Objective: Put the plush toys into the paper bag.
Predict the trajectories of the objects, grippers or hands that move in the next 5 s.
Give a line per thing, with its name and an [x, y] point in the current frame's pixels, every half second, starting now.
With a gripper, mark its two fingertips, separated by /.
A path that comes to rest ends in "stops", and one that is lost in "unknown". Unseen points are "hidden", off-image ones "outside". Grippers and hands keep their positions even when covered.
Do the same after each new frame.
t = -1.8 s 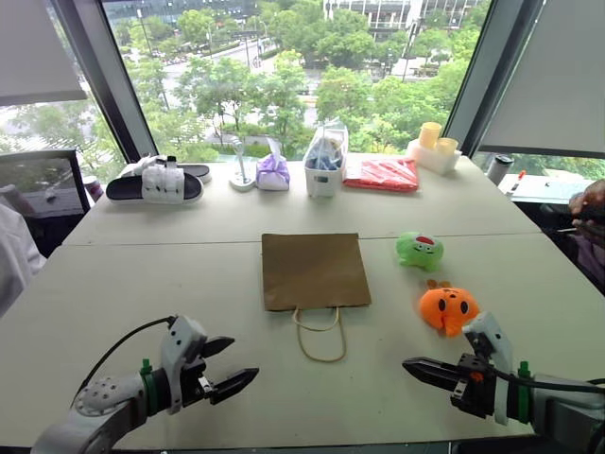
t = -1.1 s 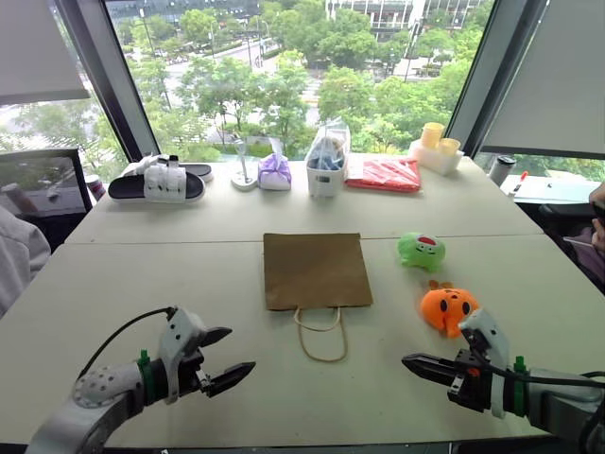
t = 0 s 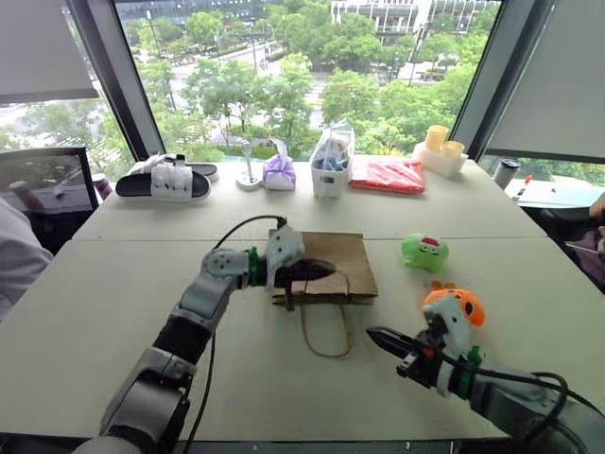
brown paper bag: [322, 270] [326, 266] [329, 260] [333, 253] [331, 256] [330, 256] [331, 257] [331, 258] [332, 262] stops
orange plush toy: [454, 308] [445, 304] [440, 302] [438, 302] [439, 302] [441, 302] [439, 301] [425, 290] [382, 273] [344, 272] [338, 268]
green plush toy: [426, 253] [416, 249] stops
left gripper: [336, 267]/[336, 270] [348, 236]/[349, 239] [365, 220]/[365, 223] [383, 213]/[383, 217] [367, 211]/[368, 215] [357, 209]/[358, 212] [359, 205]/[359, 208] [360, 203]/[361, 205] [367, 197]/[368, 200] [367, 188]/[368, 191] [360, 191]/[361, 194]
right gripper: [366, 331]/[368, 328] [337, 288]/[340, 285] [318, 267]/[328, 261] [305, 262]/[327, 249] [313, 272]/[331, 260] [341, 286]/[366, 273] [394, 293]/[415, 281] [414, 287]/[432, 276] [372, 270]/[387, 260] [345, 256]/[363, 248] [410, 215]/[442, 212]

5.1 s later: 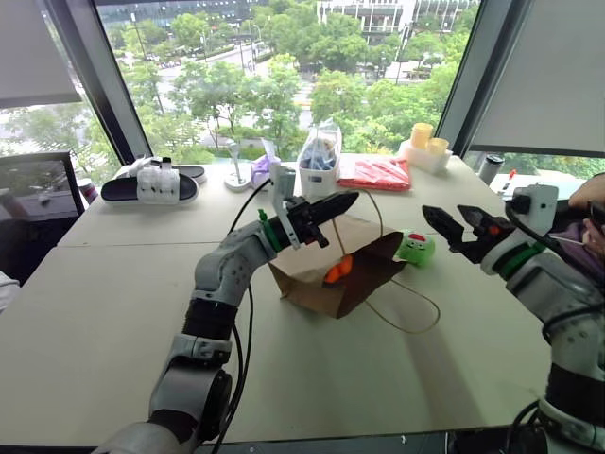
green plush toy: [413, 249] [412, 249] [410, 260] [407, 273] [365, 266] [363, 270] [364, 274] [357, 276] [354, 279] [354, 279] [360, 261]
left gripper: [358, 192]/[359, 195] [350, 190]/[351, 192] [350, 186]/[351, 189] [352, 183]/[353, 185] [347, 169]/[349, 172] [340, 163]/[342, 165] [345, 165]/[347, 168] [342, 167]/[344, 170] [340, 170]/[342, 172] [340, 170]/[342, 173] [334, 166]/[336, 168]
right gripper: [423, 206]/[458, 205] [400, 243]/[425, 234] [396, 256]/[415, 246] [395, 262]/[410, 253] [352, 257]/[367, 248] [378, 255]/[403, 247] [404, 292]/[413, 289] [412, 306]/[415, 304] [414, 313]/[416, 311] [393, 323]/[396, 321] [409, 273]/[412, 271]

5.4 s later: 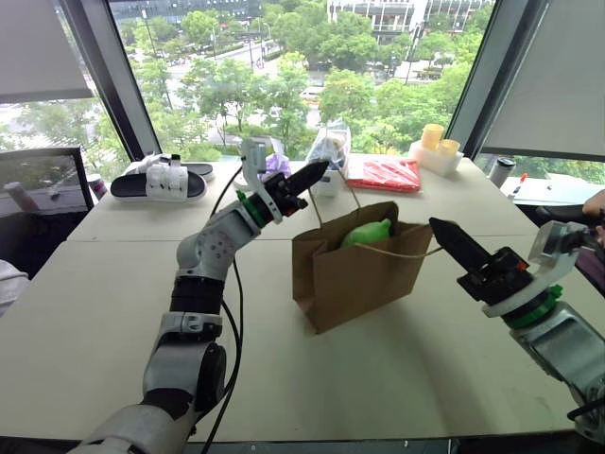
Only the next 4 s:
brown paper bag: [355, 266] [351, 270] [349, 270] [350, 270] [351, 271] [351, 273] [359, 267] [375, 267] [376, 277]
green plush toy: [366, 243] [361, 254] [362, 255] [364, 256] [364, 257] [364, 259] hidden hidden hidden
left gripper: [327, 161]/[329, 164] [310, 190]/[312, 193] [289, 218]/[291, 221] [276, 246]/[279, 249] [290, 255]/[297, 263] [304, 265]/[315, 276] [320, 260]/[327, 267] [336, 251]/[338, 254] [340, 245]/[343, 261]
right gripper: [429, 220]/[432, 218] [418, 243]/[421, 240] [409, 270]/[411, 268] [386, 293]/[389, 291] [361, 292]/[364, 290] [337, 292]/[340, 289] [336, 303]/[339, 300] [352, 333]/[355, 330] [361, 346]/[364, 343]

